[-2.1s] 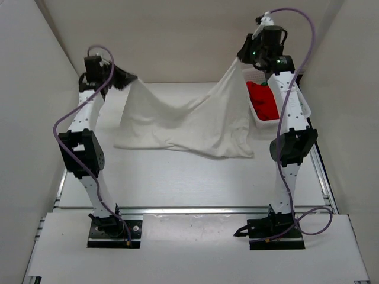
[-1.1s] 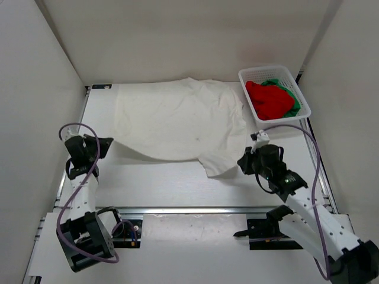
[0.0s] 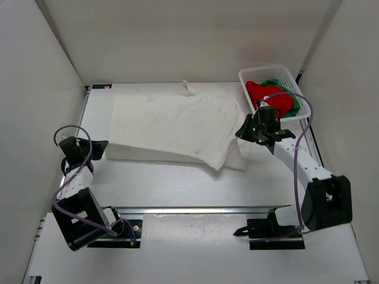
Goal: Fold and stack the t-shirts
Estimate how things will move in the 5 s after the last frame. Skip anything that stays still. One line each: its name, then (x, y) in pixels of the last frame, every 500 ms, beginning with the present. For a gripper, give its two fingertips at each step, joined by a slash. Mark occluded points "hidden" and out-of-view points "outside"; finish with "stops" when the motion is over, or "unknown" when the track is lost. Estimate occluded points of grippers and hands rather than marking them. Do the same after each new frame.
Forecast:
white t-shirt: (179, 125) (178, 122) (178, 120) (178, 120) (178, 120) (180, 130) (182, 140) (180, 141) stops
robot's left gripper: (107, 141)/(107, 141) (106, 138)/(106, 138) (104, 136)/(105, 132) (136, 141)/(137, 139) (143, 145)/(143, 145) (141, 151)/(141, 151) (134, 171)/(135, 169) (159, 160)/(161, 159) (164, 164)/(166, 164) stops
robot's right gripper: (237, 134)/(238, 134) (230, 107)/(231, 107) (228, 104)/(233, 106) (244, 144)/(248, 145) (245, 145)/(249, 147) (250, 159)/(252, 160) (249, 174)/(254, 178) (219, 155)/(223, 156) (213, 157)/(218, 158) (206, 146)/(207, 146) (204, 144)/(207, 145)

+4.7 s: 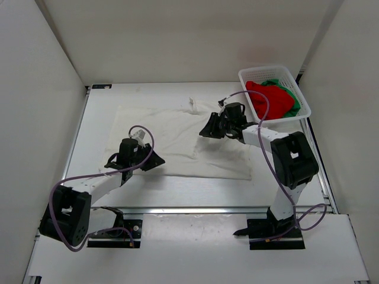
robot's left gripper: (162, 162)/(164, 161) (168, 163)/(170, 163) (160, 172)/(162, 171) (169, 163)/(171, 163) (171, 168)/(173, 167) (169, 167)/(171, 166) (166, 162)/(168, 161) stops
robot's right gripper: (200, 134)/(203, 135) (210, 156)/(211, 156) (223, 173)/(225, 173) (222, 110)/(225, 111) (221, 104)/(228, 105) (220, 98)/(221, 98) (214, 123)/(216, 122) (222, 140)/(226, 139) (218, 123)/(221, 123) (213, 125)/(217, 125) (214, 123)/(218, 123)

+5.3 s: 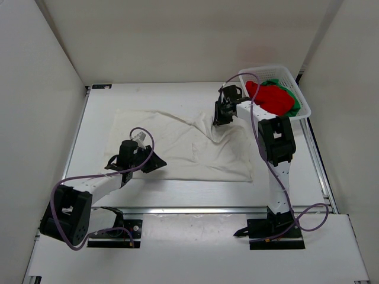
robot's left gripper: (164, 164)/(166, 163) (164, 164)/(166, 163) (162, 161)/(164, 159) (155, 143)/(157, 141) (131, 113)/(133, 110) (116, 104)/(120, 101) (114, 110)/(118, 107) (117, 108)/(117, 108) (115, 106)/(115, 106) (110, 114)/(110, 114) (106, 126)/(106, 126)
robot's right gripper: (214, 124)/(217, 124) (212, 126)/(215, 126) (217, 119)/(218, 119) (226, 92)/(227, 92) (228, 99)/(230, 99) (223, 99)/(224, 100) (223, 100)/(224, 100) (225, 101)/(226, 101) (223, 93)/(225, 93) (227, 131)/(229, 131) (237, 134)/(239, 134)

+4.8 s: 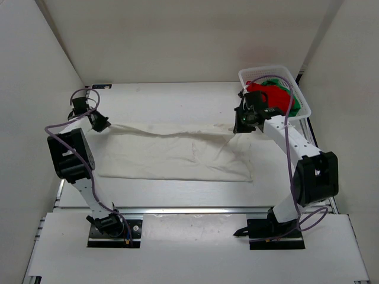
white t-shirt: (176, 152) (176, 155) (177, 157) (177, 157) (177, 157) (177, 157) (177, 157) (177, 157) (177, 157) (177, 157) (175, 136)
robot's left gripper: (109, 124)/(109, 124) (107, 134)/(107, 134) (107, 125)/(108, 121) (162, 143)/(164, 141) (163, 155)/(166, 154) (164, 153)/(167, 152) (174, 150)/(178, 148) (169, 144)/(172, 141) (161, 143)/(163, 139) (175, 143)/(179, 140) (170, 156)/(175, 153)
robot's right gripper: (234, 131)/(236, 131) (240, 158)/(241, 158) (230, 155)/(232, 155) (208, 142)/(214, 141) (208, 146)/(210, 146) (195, 171)/(198, 170) (224, 144)/(227, 144) (240, 146)/(241, 146) (244, 144)/(247, 146) (226, 147)/(228, 147) (209, 123)/(210, 123)

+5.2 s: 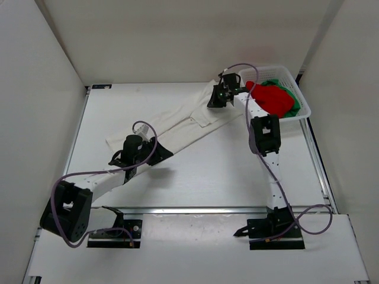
white t-shirt: (175, 127) (176, 127) (177, 126) (184, 130) (200, 142) (201, 141) (203, 137) (204, 133) (205, 129) stops
robot's left gripper: (168, 156)/(173, 154) (162, 166)/(166, 164) (153, 157)/(157, 155) (153, 158)/(157, 157) (157, 173)/(166, 172) (149, 181)/(158, 180) (156, 185)/(156, 185) (162, 161)/(162, 161) (179, 127)/(179, 127) (178, 123)/(183, 120) (180, 139)/(182, 138)
robot's right gripper: (208, 105)/(210, 105) (216, 111)/(217, 111) (174, 159)/(181, 159) (173, 156)/(174, 156) (220, 169)/(226, 170) (206, 198)/(212, 199) (203, 204)/(205, 204) (214, 176)/(215, 177) (229, 144)/(230, 145) (230, 135)/(232, 136) (220, 142)/(221, 142)

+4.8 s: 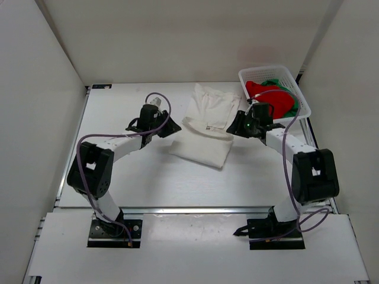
white t-shirt: (207, 126) (202, 129) (193, 138) (194, 138) (194, 140) (194, 153) (195, 143) (196, 131) (196, 130) (194, 127) (192, 122)
robot's left gripper: (177, 130)/(180, 128) (173, 156)/(175, 155) (158, 165)/(165, 163) (158, 175)/(166, 173) (165, 175)/(165, 175) (158, 188)/(158, 188) (167, 127)/(167, 127) (163, 110)/(167, 106) (165, 123)/(173, 119) (175, 135)/(179, 133) (165, 117)/(165, 117)
robot's right gripper: (227, 131)/(233, 133) (213, 162)/(215, 162) (211, 163)/(214, 163) (216, 176)/(223, 176) (216, 176)/(217, 176) (216, 195)/(218, 195) (223, 132)/(225, 133) (217, 109)/(222, 111) (215, 126)/(217, 127) (212, 156)/(219, 157) (211, 167)/(218, 167)

